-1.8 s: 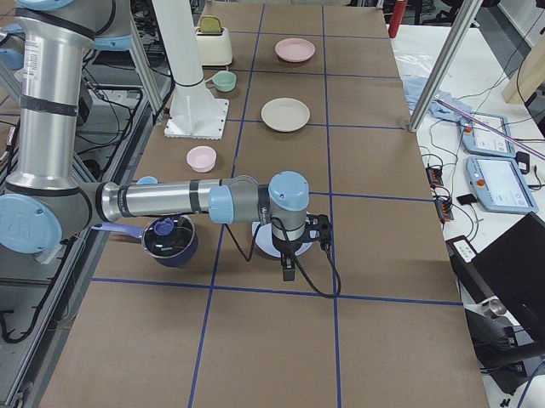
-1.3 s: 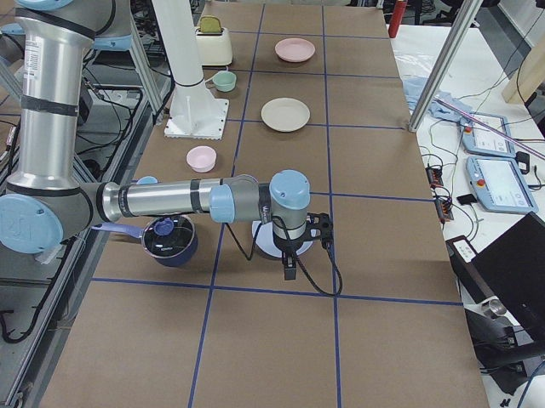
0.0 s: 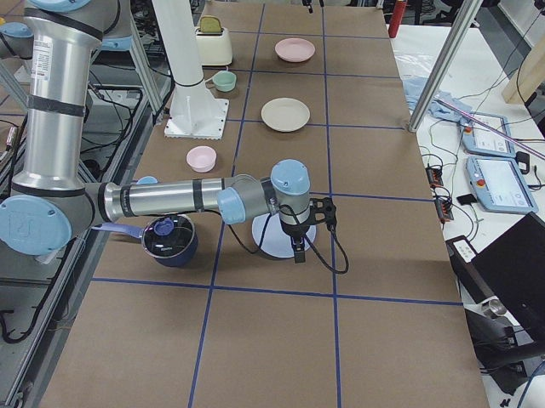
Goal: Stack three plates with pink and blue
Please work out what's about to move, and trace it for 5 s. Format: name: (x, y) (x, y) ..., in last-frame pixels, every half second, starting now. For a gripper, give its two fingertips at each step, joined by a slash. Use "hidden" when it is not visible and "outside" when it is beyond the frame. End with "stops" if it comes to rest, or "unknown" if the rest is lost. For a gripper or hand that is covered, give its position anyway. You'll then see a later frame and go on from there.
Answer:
pink plate: (295, 49) (295, 49) (295, 49) (294, 50) (293, 52) (291, 62) (289, 75) (287, 90) (285, 107) (285, 111) (285, 112)
robot's left gripper: (323, 8)/(313, 15) (311, 25)/(303, 31) (306, 37)/(301, 43) (304, 42)/(301, 46) (303, 44)/(303, 45) (306, 48)/(306, 48) (308, 56)/(308, 57) (294, 86)/(294, 86) (296, 98)/(295, 98) (299, 93)/(295, 96) (311, 63)/(302, 69)

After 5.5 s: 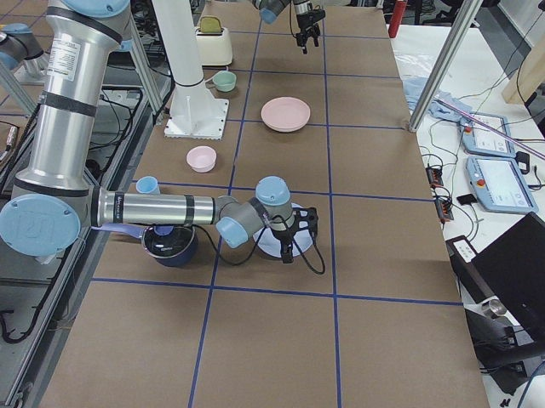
blue plate: (284, 231) (284, 231) (285, 230) (286, 228) (291, 219) (302, 173) (314, 127) (306, 112) (294, 106) (290, 108) (287, 111)
robot's right gripper: (290, 236)/(291, 260) (287, 244)/(287, 267) (285, 249)/(285, 265) (283, 254)/(283, 264) (293, 247)/(293, 248) (323, 204)/(323, 205) (317, 147)/(317, 148) (300, 126)/(299, 127) (289, 121)/(289, 121) (285, 121)/(285, 123) (286, 115)/(284, 130)

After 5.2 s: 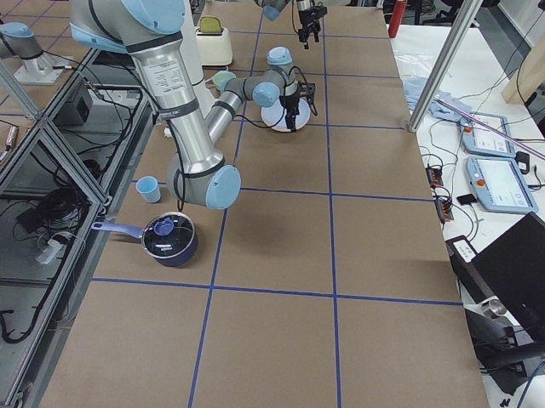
robot's left gripper: (318, 44)/(308, 51) (318, 38)/(311, 46) (315, 27)/(308, 34) (319, 2)/(312, 10) outside/(310, 3) outside/(308, 3) outside/(311, 2) outside/(315, 1) stops
robot's right gripper: (296, 116)/(293, 132) (333, 150)/(335, 167) (342, 210)/(352, 233) (313, 262)/(323, 289) (303, 270)/(309, 299) (302, 262)/(306, 292) (302, 261)/(307, 291) (304, 261)/(309, 291) (310, 262)/(314, 291) (299, 272)/(303, 301) (297, 274)/(300, 304)

